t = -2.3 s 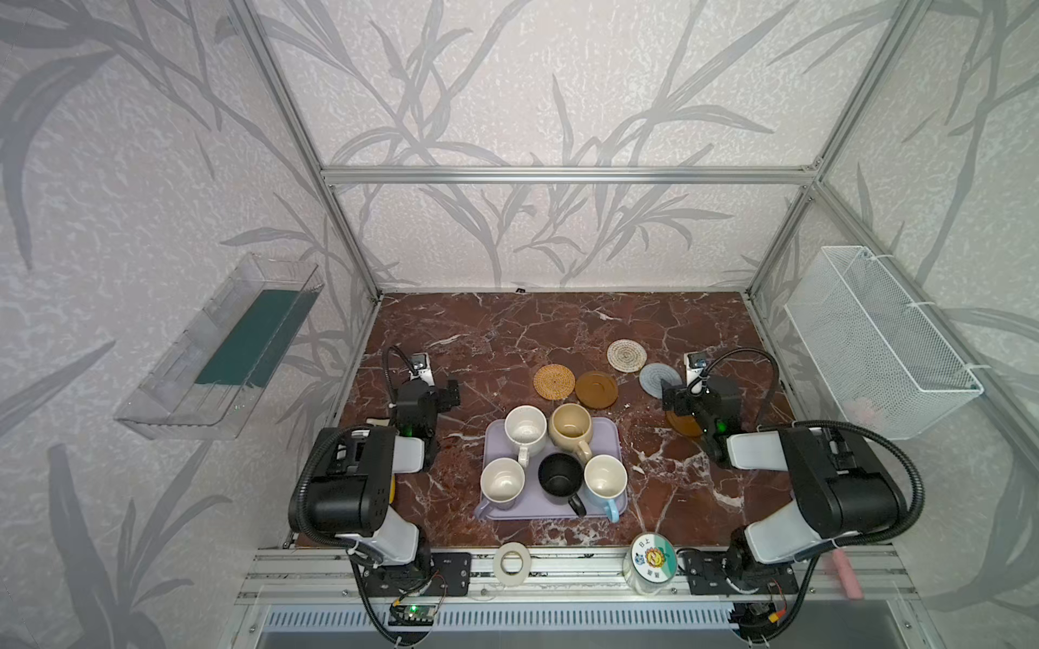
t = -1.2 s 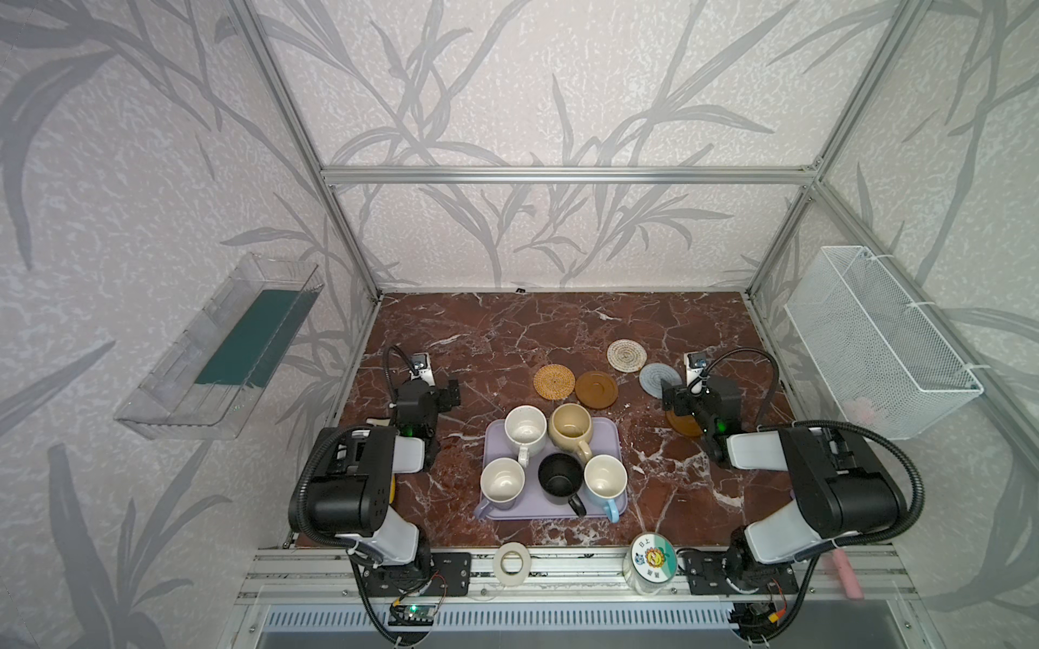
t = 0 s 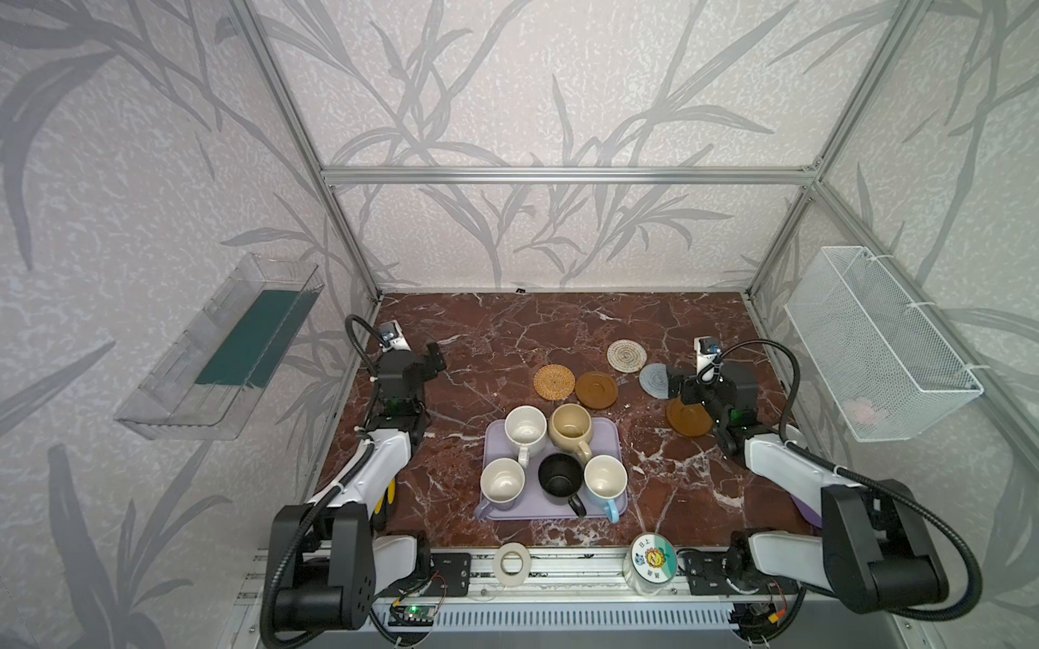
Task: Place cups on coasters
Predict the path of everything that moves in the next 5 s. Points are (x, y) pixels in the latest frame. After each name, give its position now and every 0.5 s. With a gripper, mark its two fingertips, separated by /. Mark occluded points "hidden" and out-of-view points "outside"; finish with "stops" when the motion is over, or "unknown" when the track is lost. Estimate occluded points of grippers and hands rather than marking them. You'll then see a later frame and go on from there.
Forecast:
woven tan coaster: (554, 381) (554, 381) (554, 381) (550, 381) (542, 380) (515, 381) (487, 383) (479, 382) stops
robot's left gripper: (386, 353)/(428, 340) (443, 347)/(481, 338) (504, 361)/(531, 361) (526, 368)/(548, 372) (522, 376)/(540, 381) (488, 378)/(506, 381) (464, 383)/(481, 384) (453, 382)/(470, 383) (452, 375)/(473, 375) (498, 351)/(530, 352) (552, 369)/(579, 375)
robot's right gripper: (667, 367)/(706, 363) (631, 356)/(667, 349) (609, 363)/(645, 355) (609, 366)/(644, 359) (609, 366)/(644, 359) (607, 368)/(642, 361) (601, 374)/(634, 366) (595, 378)/(629, 370) (595, 378)/(629, 370) (606, 381)/(641, 378) (615, 385)/(648, 385)

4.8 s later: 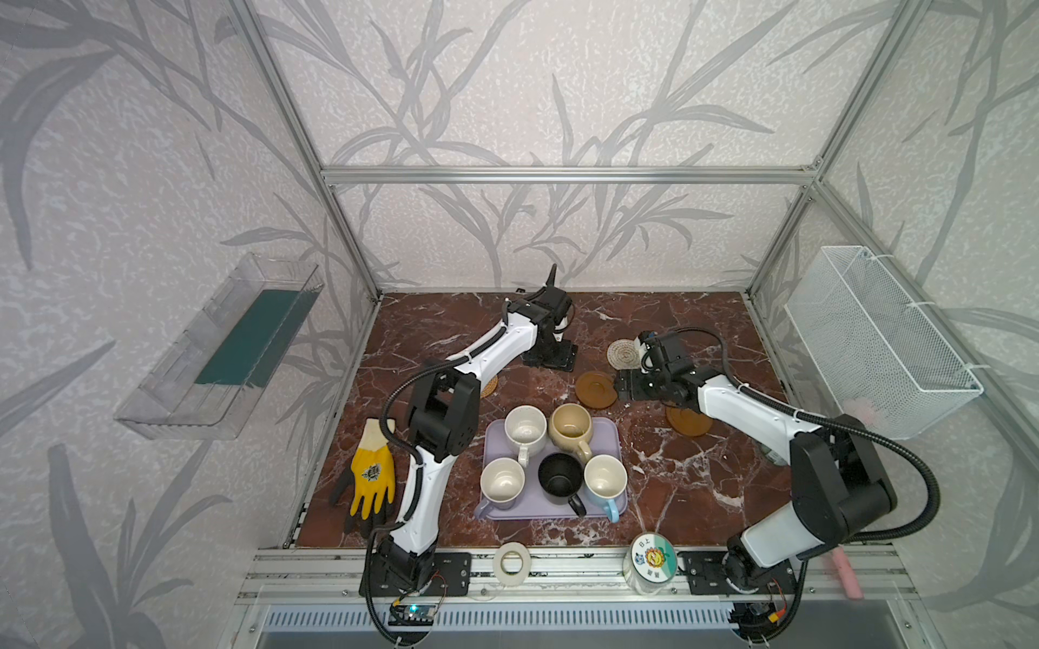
brown wooden coaster: (596, 389) (596, 389) (575, 386) (554, 382) (534, 379) stops
robot's left gripper: (542, 363)/(571, 367) (560, 377)/(587, 384) (569, 377)/(592, 384) (554, 373)/(571, 379) (512, 375)/(527, 379) (505, 374)/(522, 378) (504, 361)/(528, 363) (516, 331)/(554, 328) (533, 346)/(567, 336) (540, 348)/(574, 338) (540, 351)/(574, 341)
robot's right gripper: (613, 386)/(647, 385) (621, 382)/(655, 384) (621, 386)/(654, 387) (622, 385)/(655, 387) (619, 384)/(651, 386) (617, 379)/(650, 381) (618, 361)/(653, 362) (623, 353)/(658, 355) (621, 346)/(647, 347) (623, 351)/(646, 352) (615, 358)/(634, 356)

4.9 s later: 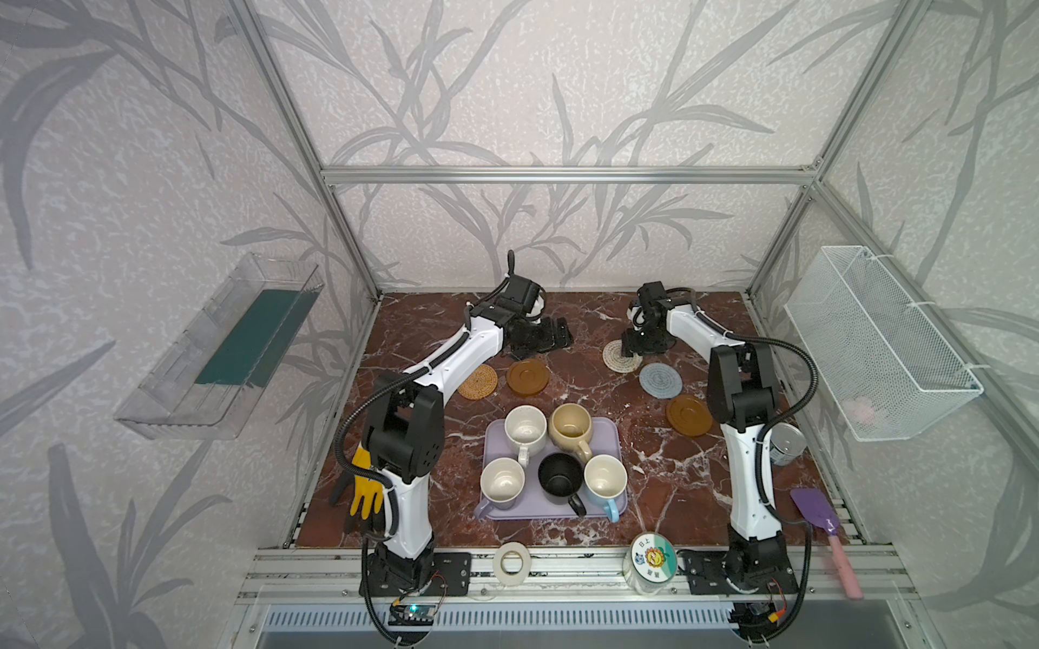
cream patterned coaster: (622, 355) (603, 365) (586, 374) (578, 378) stops
blue-grey coaster: (661, 380) (661, 380) (661, 380) (661, 380) (661, 380) (661, 380) (661, 380) (661, 380) (661, 380) (650, 383) (630, 381)
robot's right gripper: (620, 355)/(639, 354) (597, 369)/(614, 364) (581, 377)/(599, 371) (575, 376)/(596, 371) (576, 366)/(605, 358) (620, 356)/(657, 353) (642, 373)/(677, 374) (646, 374)/(678, 375) (647, 375)/(683, 375) (637, 378)/(668, 379) (616, 379)/(646, 377)

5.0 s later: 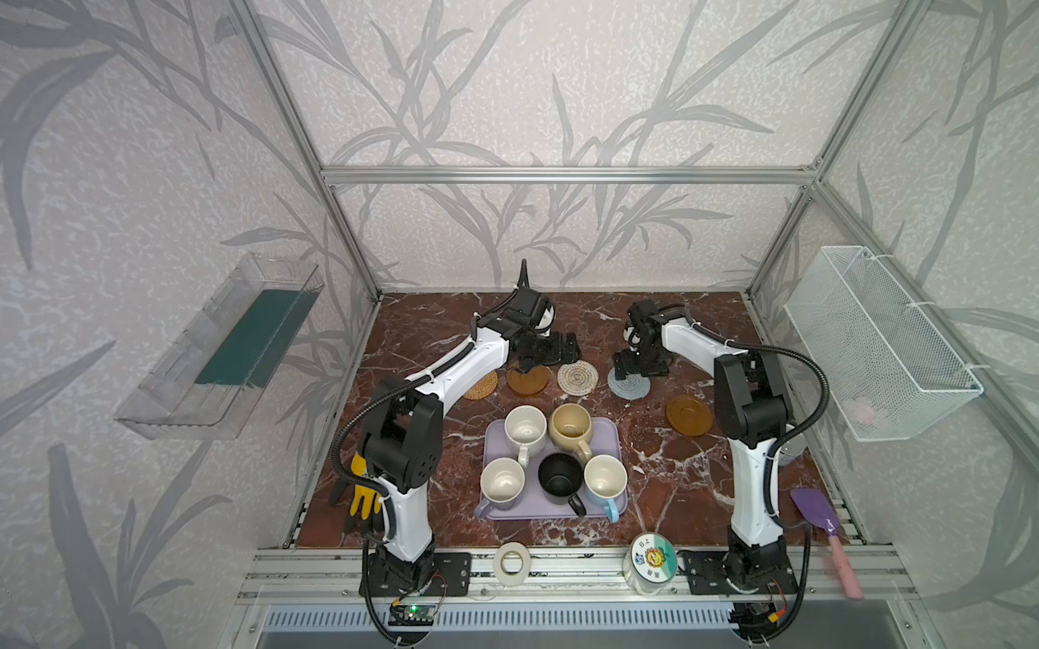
brown wooden coaster: (688, 415) (688, 415) (688, 415) (688, 415) (688, 415) (688, 415) (688, 415) (688, 415) (688, 413) (685, 403) (677, 391)
robot's left gripper: (547, 361)/(582, 356) (544, 361)/(580, 356) (543, 360)/(578, 355) (540, 358)/(576, 353) (531, 349)/(568, 344) (519, 375)/(557, 370) (524, 374)/(561, 369) stops
robot's right gripper: (615, 379)/(645, 377) (609, 378)/(639, 376) (609, 374)/(639, 372) (619, 362)/(656, 359) (648, 372)/(686, 373) (652, 410)/(688, 414) (656, 417)/(689, 420) (656, 416)/(685, 417) (658, 408)/(681, 409) (657, 401)/(678, 401) (648, 385)/(668, 386)

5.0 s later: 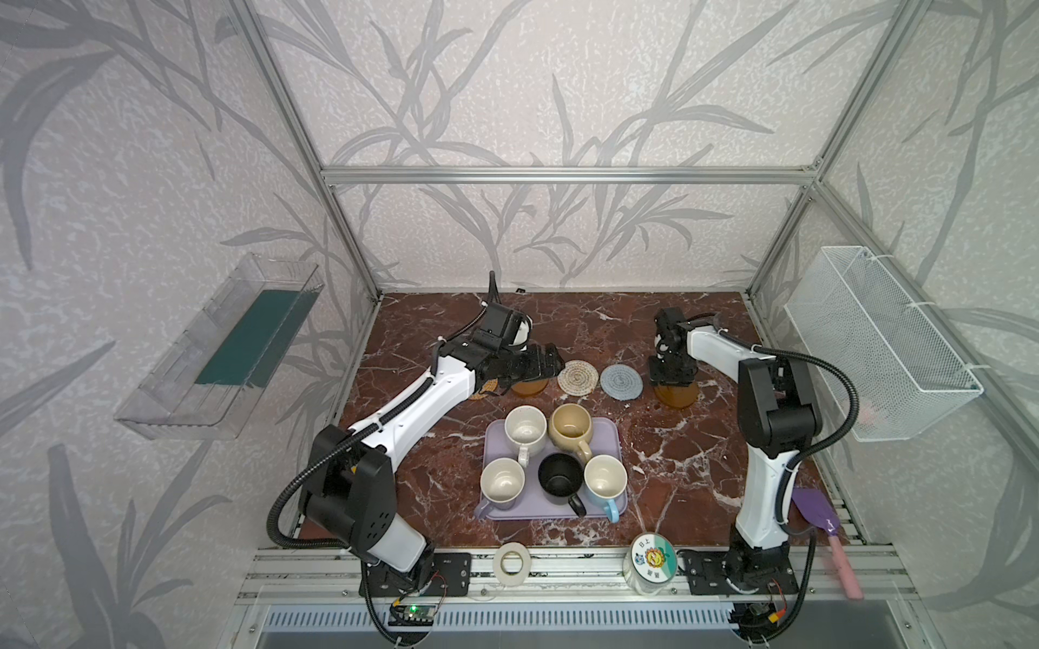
robot's left gripper: (529, 374)/(565, 365) (528, 374)/(564, 365) (527, 376)/(563, 367) (514, 382)/(550, 374) (505, 407)/(530, 404) (511, 435)/(530, 434) (515, 445)/(529, 445) (517, 447)/(530, 446) (518, 449)/(530, 448) stops
robot's right gripper: (648, 385)/(668, 386) (644, 381)/(663, 382) (644, 381)/(663, 382) (639, 373)/(663, 373) (629, 368)/(665, 367) (592, 408)/(624, 392) (577, 436)/(603, 413) (574, 439)/(600, 415) stops

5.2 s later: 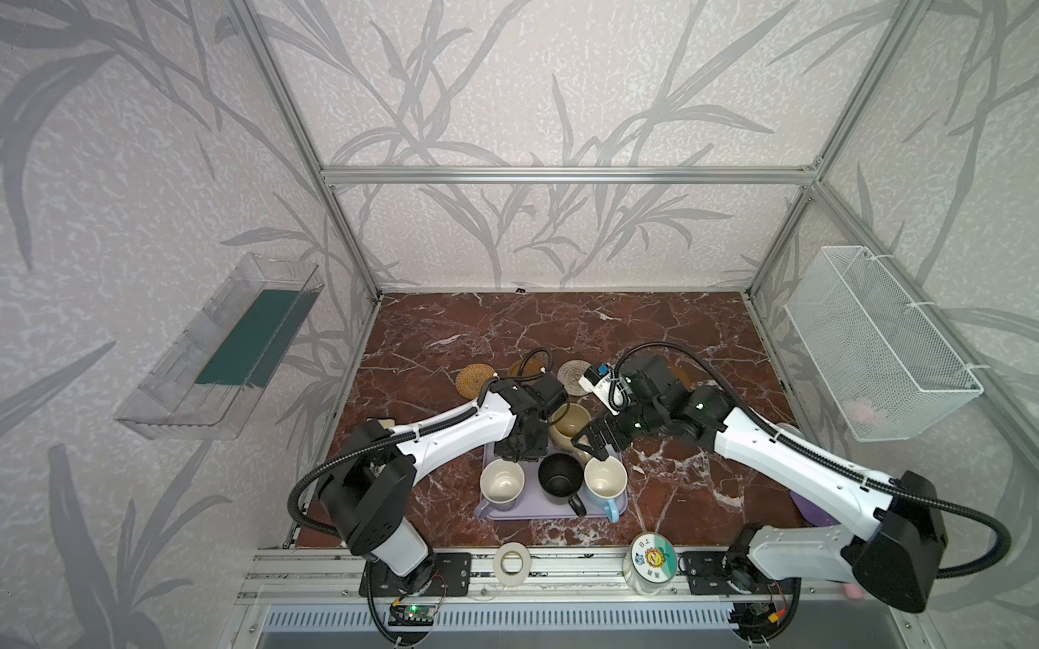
robot's left gripper: (518, 455)/(529, 455) (519, 456)/(527, 457) (520, 452)/(527, 452) (518, 442)/(526, 443) (505, 421)/(513, 421) (486, 386)/(494, 385) (477, 381)/(485, 381) (472, 383)/(479, 383) (472, 380)/(479, 379) (471, 382)/(477, 381) (470, 389)/(477, 389)
robot's right gripper: (572, 444)/(599, 420) (572, 444)/(599, 421) (572, 445)/(598, 421) (572, 445)/(598, 421) (553, 430)/(580, 405) (527, 410)/(557, 386) (512, 399)/(542, 376) stops

